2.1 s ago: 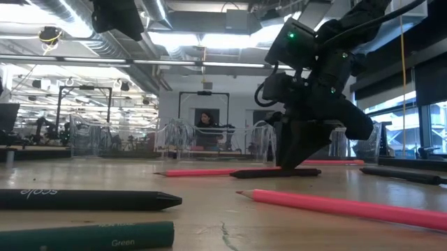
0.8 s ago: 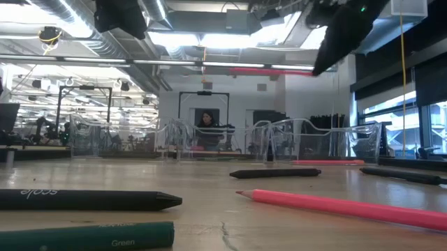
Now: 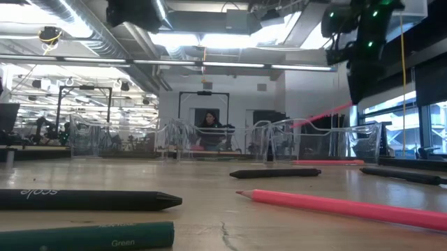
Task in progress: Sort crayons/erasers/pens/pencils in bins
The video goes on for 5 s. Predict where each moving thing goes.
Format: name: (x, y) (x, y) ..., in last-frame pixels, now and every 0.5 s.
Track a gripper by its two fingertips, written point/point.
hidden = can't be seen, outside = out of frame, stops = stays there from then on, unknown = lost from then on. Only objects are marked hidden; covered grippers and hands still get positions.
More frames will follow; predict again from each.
pink pencil: (323, 115) (321, 135) (325, 160) stops
robot's left gripper: (158, 32)/(159, 27) (165, 26)/(166, 20) (159, 32)/(161, 27) (125, 38)/(129, 31) outside outside outside outside outside outside outside
robot's right gripper: (352, 104)/(352, 104) (348, 120)/(348, 118) (336, 107)/(336, 105) (317, 56)/(310, 60) (317, 24)/(306, 31) (312, 19)/(301, 26) (310, 17)/(299, 25) (308, 16)/(297, 23) stops

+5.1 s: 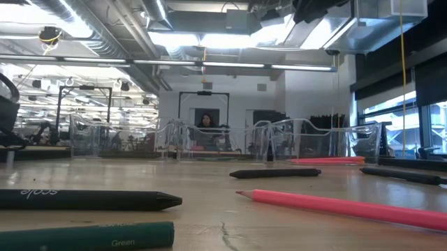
dark green pencil: hidden hidden hidden hidden hidden hidden (175, 92) (193, 98) (207, 113) (212, 150) (213, 158)
robot's left gripper: outside outside outside outside outside (11, 120)/(12, 120) (157, 87)/(157, 87) (204, 79)/(205, 79) (212, 109)/(213, 109) (211, 109)/(213, 110) (205, 95)/(207, 95)
robot's right gripper: (305, 14)/(295, 21) (305, 13)/(295, 21) (305, 13)/(295, 21) (305, 13)/(295, 21) (305, 13)/(295, 22) (305, 13)/(295, 21) (305, 13)/(295, 21) (295, 19)/(289, 26) (289, 24)/(285, 29) stops

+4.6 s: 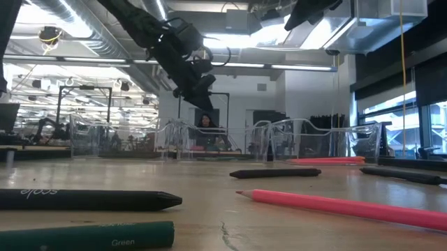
robot's left gripper: (210, 110)/(213, 110) (195, 87)/(197, 86) (103, 43)/(100, 37) outside outside outside outside outside outside outside outside

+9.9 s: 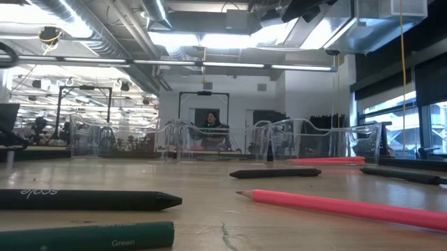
pink pencil with orange end: hidden hidden (83, 125) (170, 113) (214, 76) (239, 57) (246, 40) (246, 40) (246, 40) (246, 40) (260, 53)
robot's left gripper: outside outside (120, 115)/(120, 115) (187, 104)/(187, 104) (222, 63)/(222, 63) (248, 42)/(248, 41) (252, 27)/(252, 27) stops
robot's right gripper: (288, 13)/(283, 21) (288, 13)/(283, 21) (291, 16)/(285, 23) (291, 16)/(286, 24) (301, 21)/(296, 28) (297, 30)/(295, 35) (269, 15)/(271, 23) (261, 12)/(263, 19) (253, 10)/(255, 17) (254, 13)/(255, 16) (254, 13)/(254, 15)

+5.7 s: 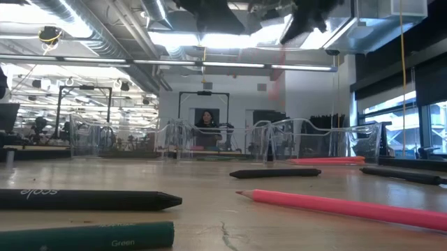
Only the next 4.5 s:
pink pencil with orange end: (279, 72) (310, 108) (329, 137) (324, 146) (318, 154) (314, 161) stops
robot's left gripper: (242, 31)/(244, 29) (240, 33)/(241, 31) (240, 32)/(242, 30) (237, 37)/(239, 35) (196, 68)/(198, 65) (116, 54)/(108, 46) (13, 81)/outside outside outside (4, 176)/outside
robot's right gripper: (281, 43)/(281, 44) (309, 89)/(309, 89) (311, 117)/(311, 116) (312, 119)/(313, 117) (306, 71)/(306, 73) (320, 31)/(313, 38) (345, 8)/(331, 19) stops

